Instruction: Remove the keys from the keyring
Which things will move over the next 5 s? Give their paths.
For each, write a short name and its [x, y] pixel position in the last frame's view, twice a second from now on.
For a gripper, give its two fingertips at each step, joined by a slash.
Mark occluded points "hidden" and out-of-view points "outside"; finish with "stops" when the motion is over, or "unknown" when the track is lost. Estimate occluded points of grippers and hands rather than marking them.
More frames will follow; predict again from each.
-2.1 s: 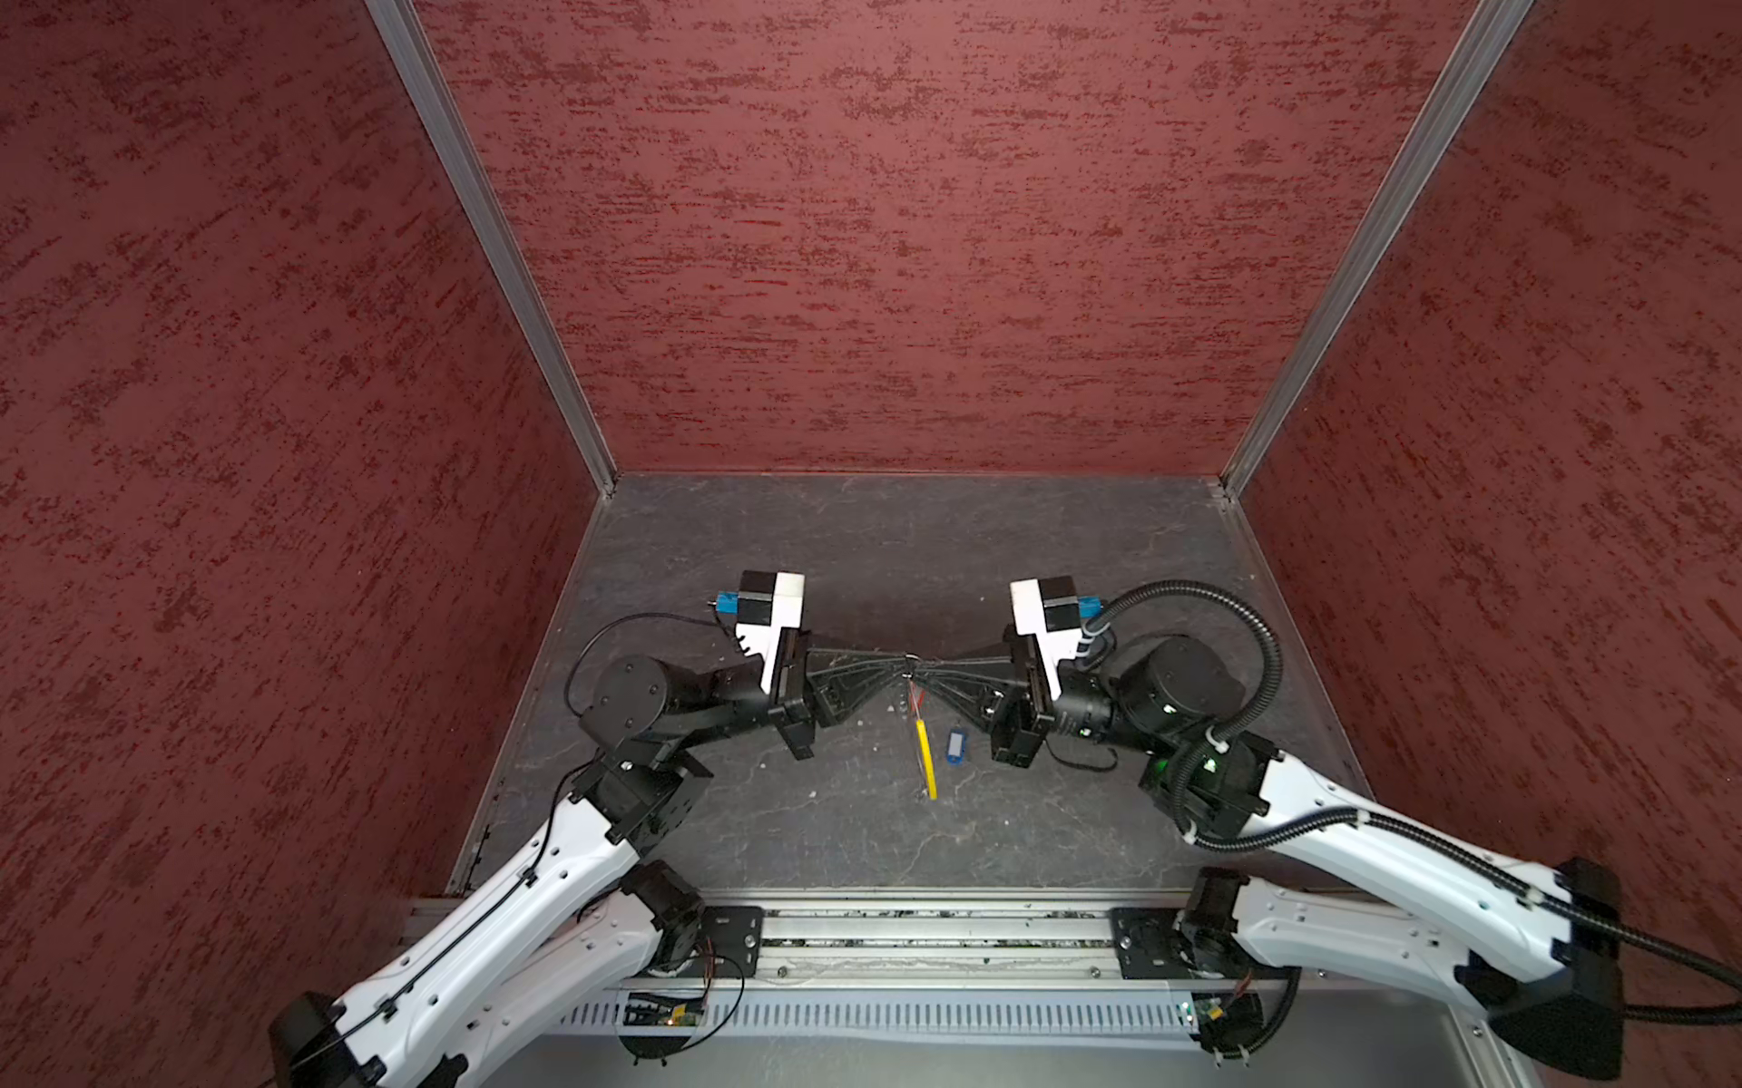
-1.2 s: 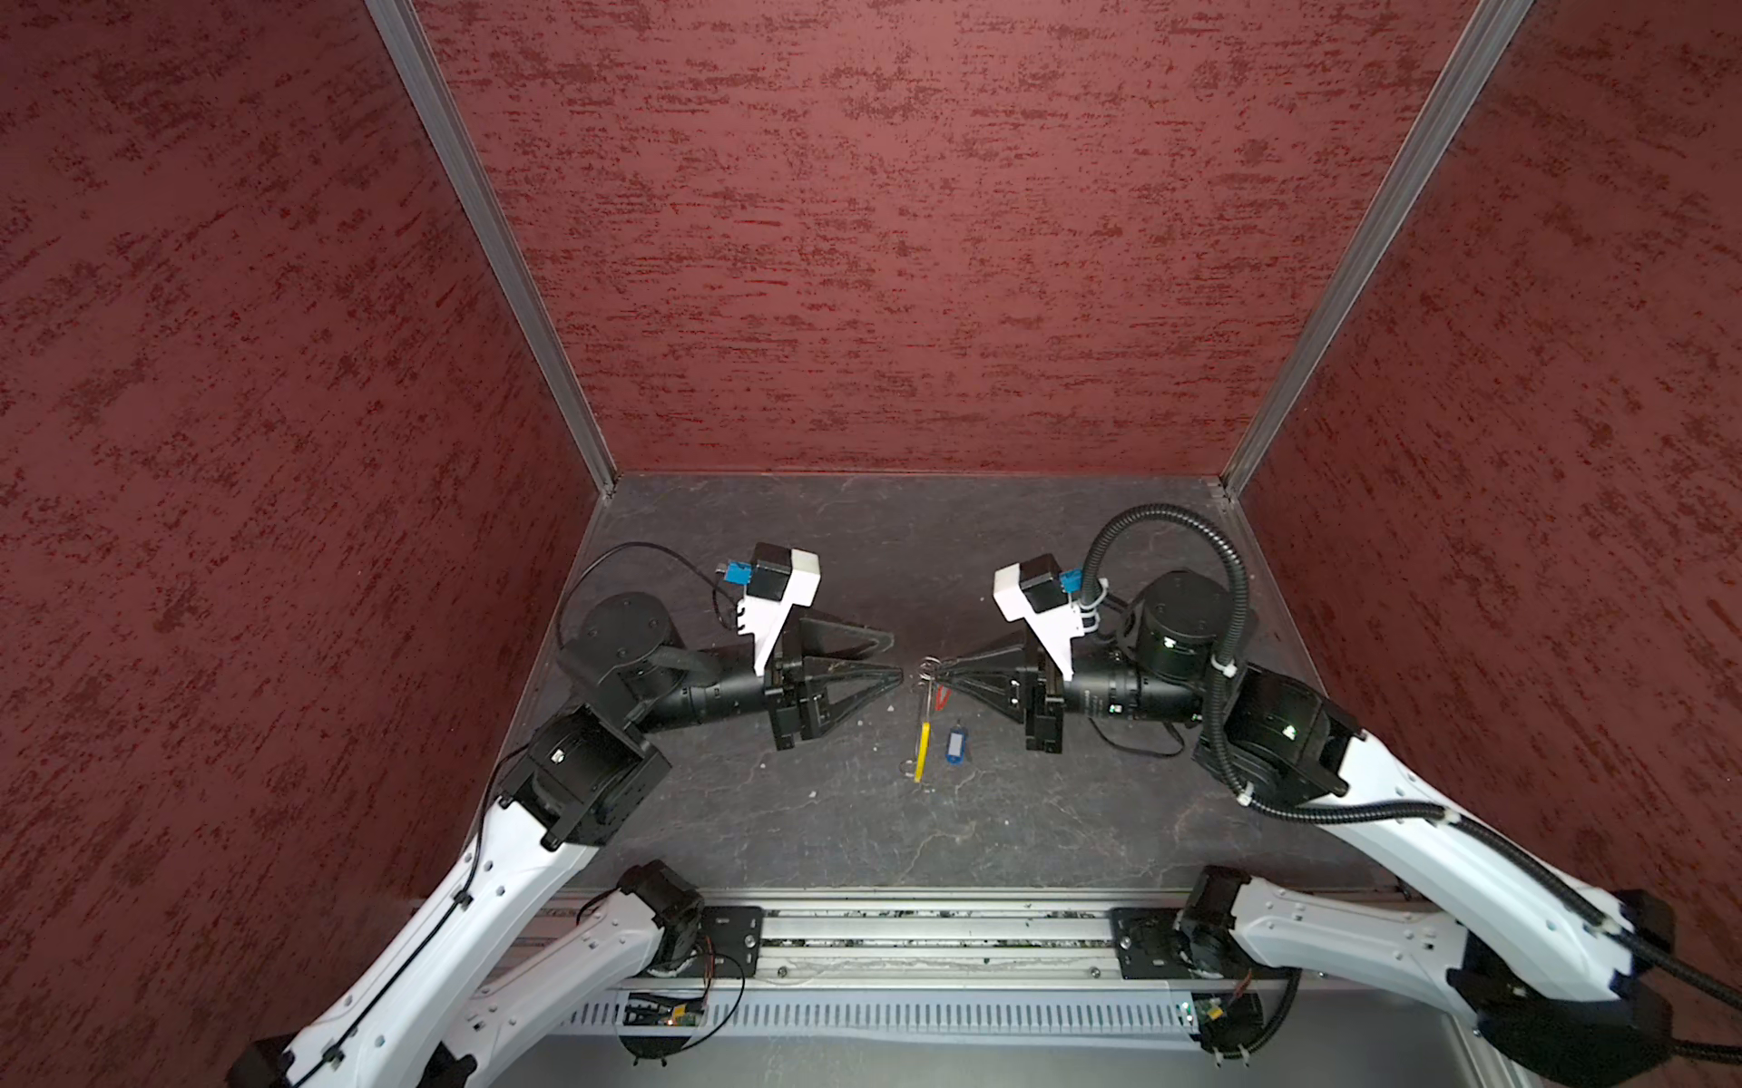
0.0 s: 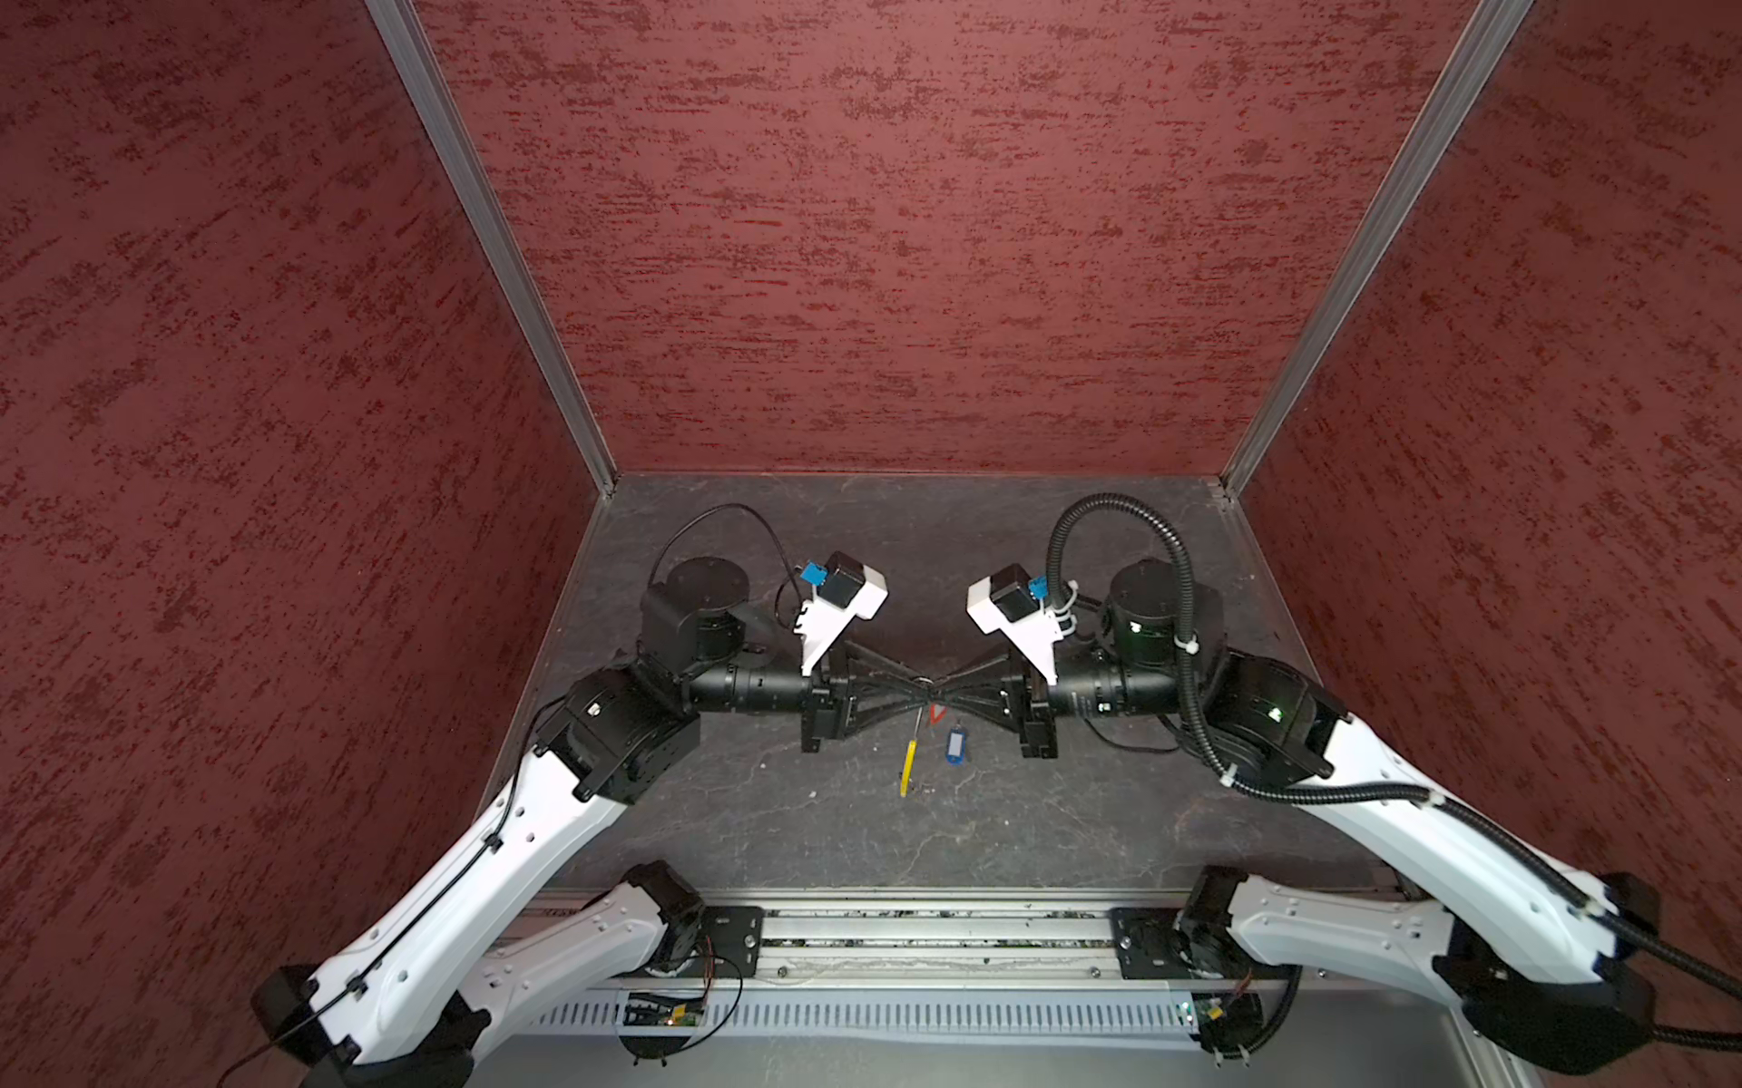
key with red tag: [934, 707] [934, 707] [934, 707] [932, 709] [931, 704] [932, 694] [933, 683] [934, 678] [928, 677] [933, 672] [939, 667]
robot's left gripper: [922, 683]/[926, 697] [924, 684]/[926, 692] [925, 688]/[926, 689] [928, 687]/[929, 688] [932, 684]/[933, 684] [931, 669]/[931, 669] [933, 660]/[933, 661] [934, 662]/[934, 662] [932, 660]/[932, 660] stops
robot's right gripper: [930, 693]/[930, 693] [929, 693]/[929, 693] [928, 693]/[928, 693] [927, 693]/[928, 684] [942, 692]/[951, 657] [942, 711]/[956, 668] [922, 708]/[937, 663] [912, 697]/[928, 657] [909, 684]/[929, 643] [910, 681]/[922, 656] [913, 679]/[920, 664]

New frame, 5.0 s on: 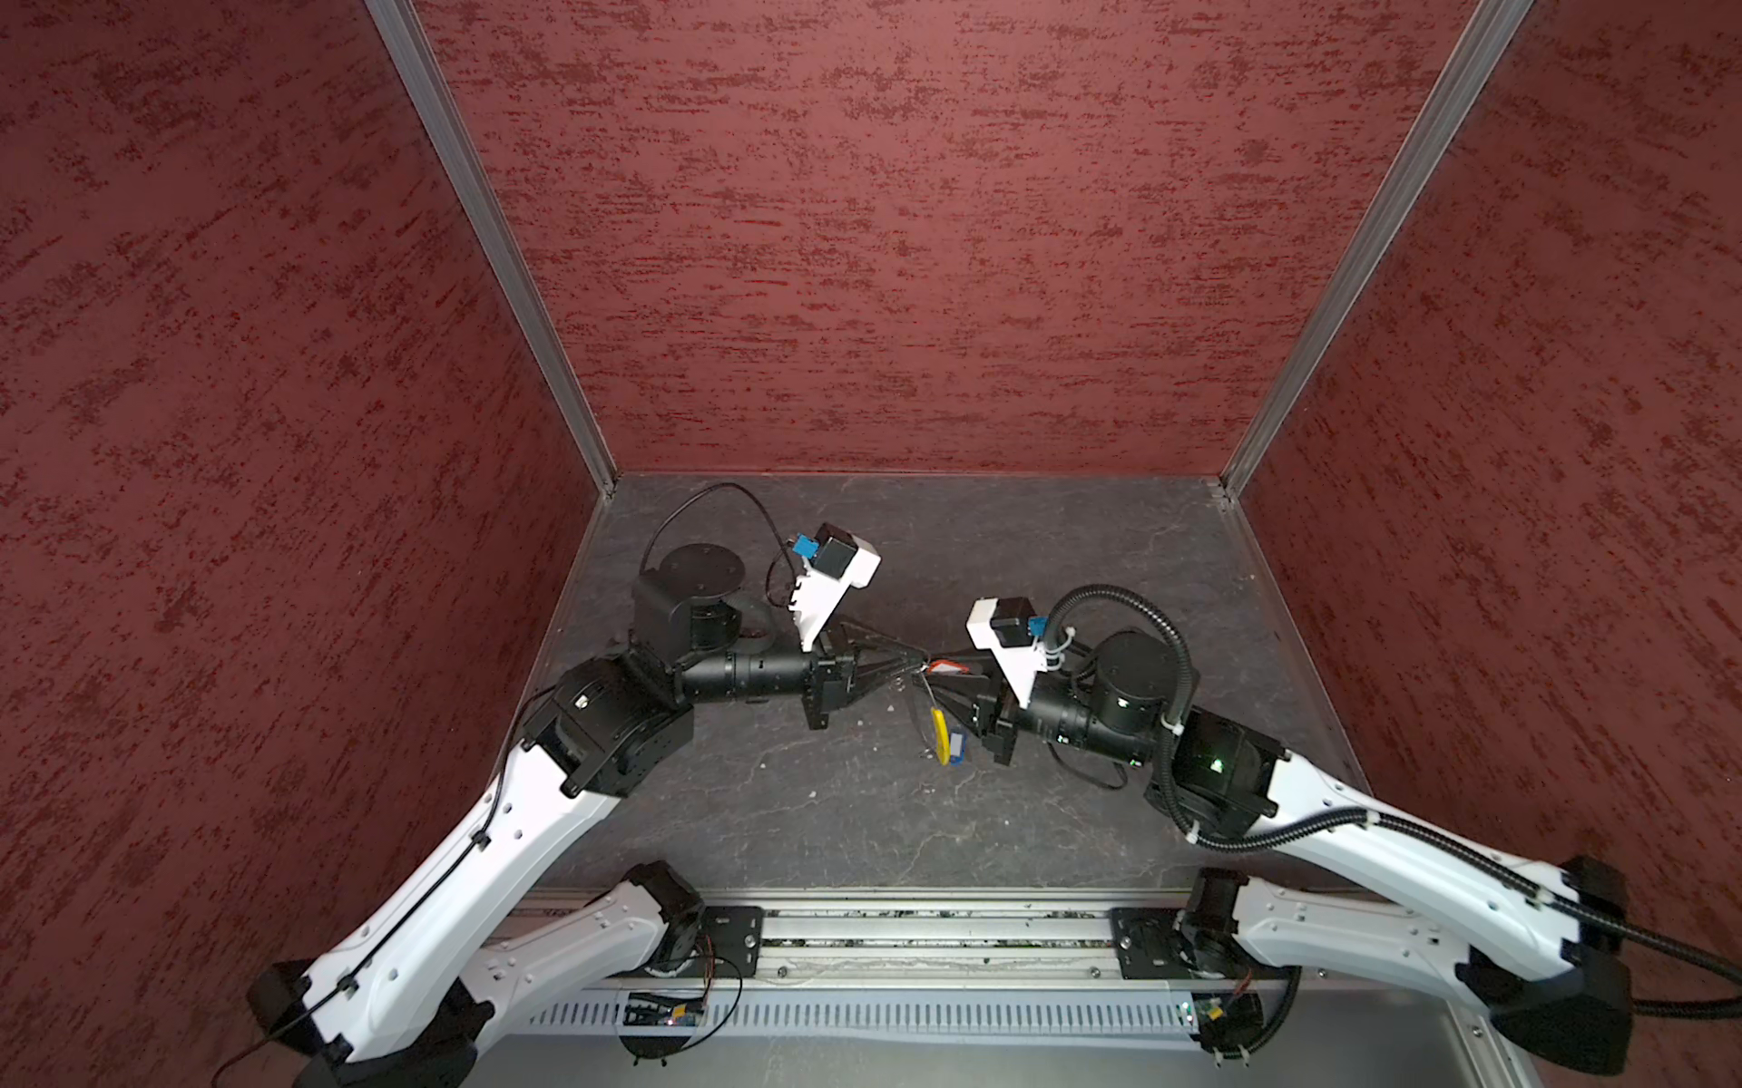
metal keyring with yellow sleeve: [928, 713] [916, 715] [901, 715] [890, 722] [875, 722] [852, 713] [859, 710] stops
key with red tag: [939, 666] [933, 664] [927, 666] [919, 669] [906, 676] [896, 683] [927, 678] [960, 669] [934, 703] [900, 710] [874, 707]
robot's left gripper: [920, 657]/[920, 657] [918, 655]/[918, 655] [915, 651]/[915, 651] [912, 652]/[912, 652] [902, 650]/[902, 651] [899, 650]/[899, 651] [882, 650]/[882, 650] [860, 651]/[860, 651] stops
robot's right gripper: [913, 679]/[920, 665] [915, 676]/[915, 675] [903, 678]/[904, 677] [887, 686]/[888, 685] [878, 687]/[879, 687] [869, 702]/[869, 701] [903, 695]/[903, 694] [951, 650]/[952, 650] [913, 722]/[913, 722] [878, 732]/[889, 725] [896, 694]/[918, 681]

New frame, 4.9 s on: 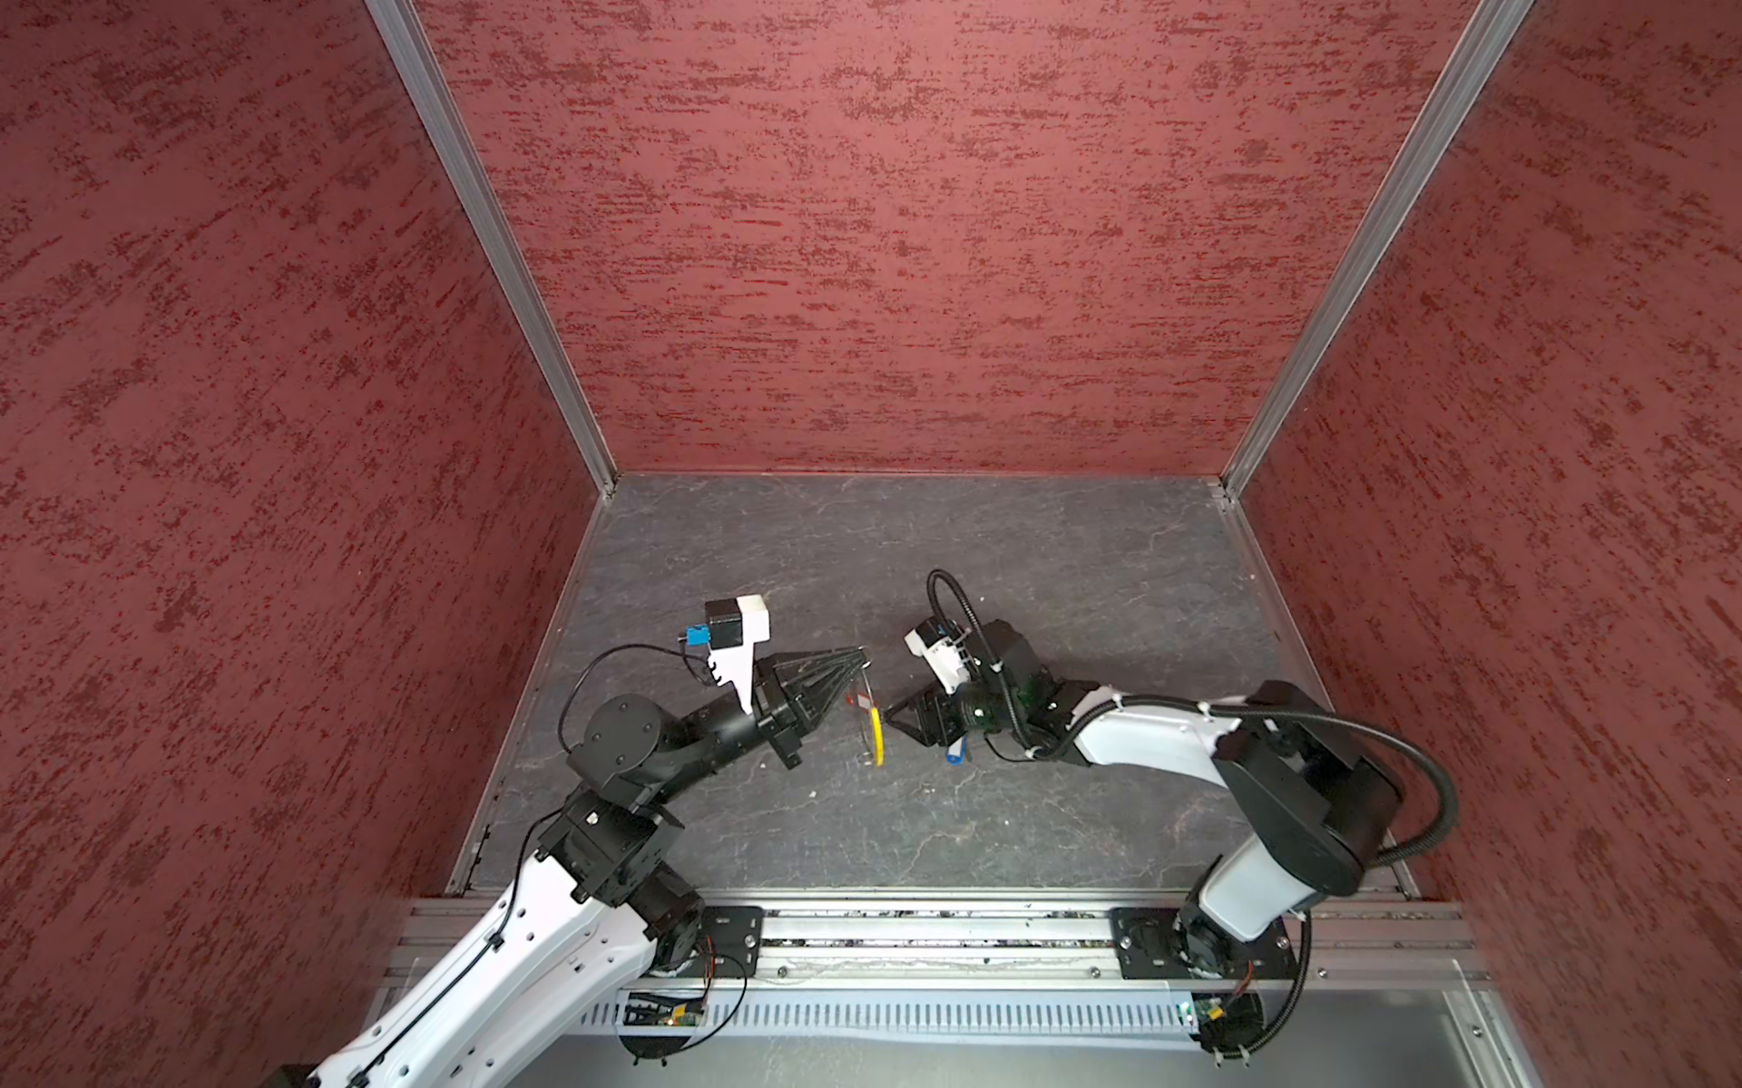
metal keyring with yellow sleeve: [871, 715] [871, 683] [870, 660] [883, 654] [940, 665] [1023, 696] stops
robot's left gripper: [863, 653]/[863, 653] [859, 623]/[860, 623] [855, 599]/[855, 599] [843, 593]/[866, 604] [812, 584]/[861, 609] [812, 588]/[861, 612] [811, 586]/[863, 606] [786, 552]/[854, 552] [644, 574]/[709, 549] [653, 618]/[717, 602] [680, 615]/[743, 610]
robot's right gripper: [887, 714]/[907, 702] [923, 631]/[947, 607] [861, 664]/[883, 632] [871, 650]/[873, 648] [988, 662]/[990, 662] [1035, 683]/[1037, 684] [1043, 661]/[1092, 681] [1064, 585]/[1115, 603] [1088, 565]/[1148, 585] stops

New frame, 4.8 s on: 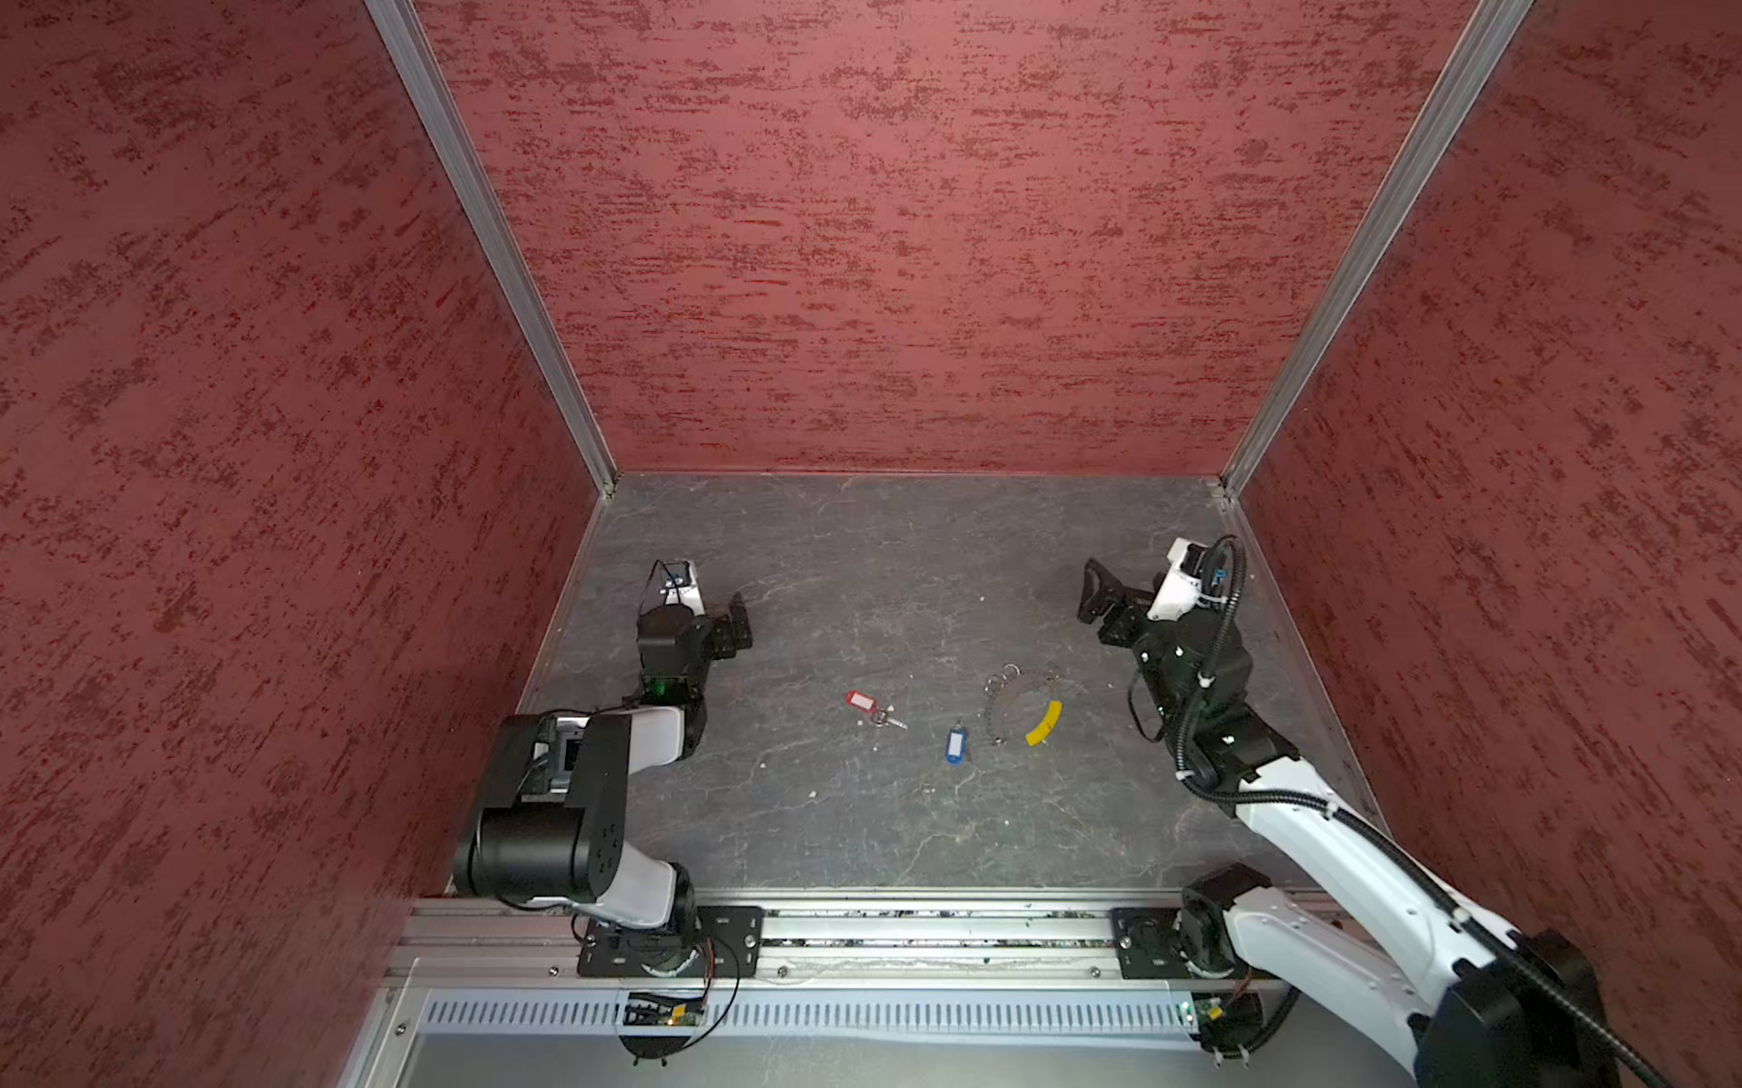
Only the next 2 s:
robot's right gripper: [1092, 562]/[1155, 577] [1129, 557]/[1194, 576] [1194, 589]/[1259, 617] [1151, 612]/[1212, 626] [1145, 609]/[1208, 622]

